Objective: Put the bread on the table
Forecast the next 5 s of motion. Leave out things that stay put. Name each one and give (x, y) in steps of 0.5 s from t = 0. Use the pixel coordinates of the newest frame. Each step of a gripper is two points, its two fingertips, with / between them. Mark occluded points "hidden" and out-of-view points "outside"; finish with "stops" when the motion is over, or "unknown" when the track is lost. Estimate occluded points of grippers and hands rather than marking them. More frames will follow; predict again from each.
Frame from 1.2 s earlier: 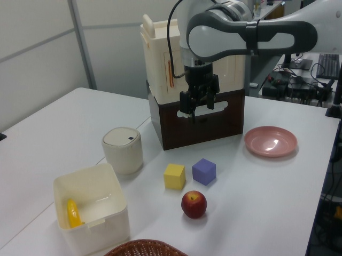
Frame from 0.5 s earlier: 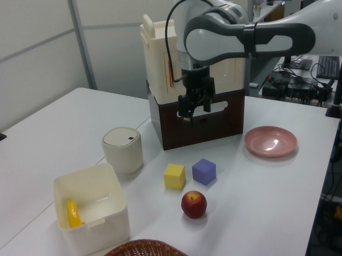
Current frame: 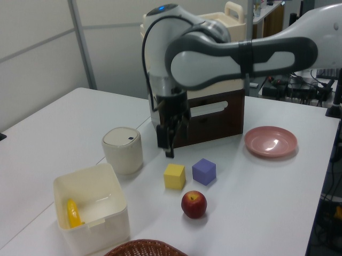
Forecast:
orange striped bread roll: hidden hidden hidden hidden hidden hidden hidden (166, 216) (185, 173) (195, 168) (189, 177)
gripper: (184, 139)/(171, 158) (166, 189)/(152, 213) (156, 243)/outside outside outside outside (152, 254)/outside (160, 208)/(153, 217) (189, 154)/(183, 162) (203, 131)/(189, 146) (212, 101)/(196, 114)

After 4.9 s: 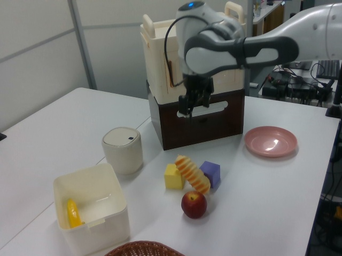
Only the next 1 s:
orange striped bread roll: (193, 174) (181, 185) (178, 187)
gripper: (207, 106)/(191, 120) (214, 100)/(196, 111) (211, 105)/(193, 118)

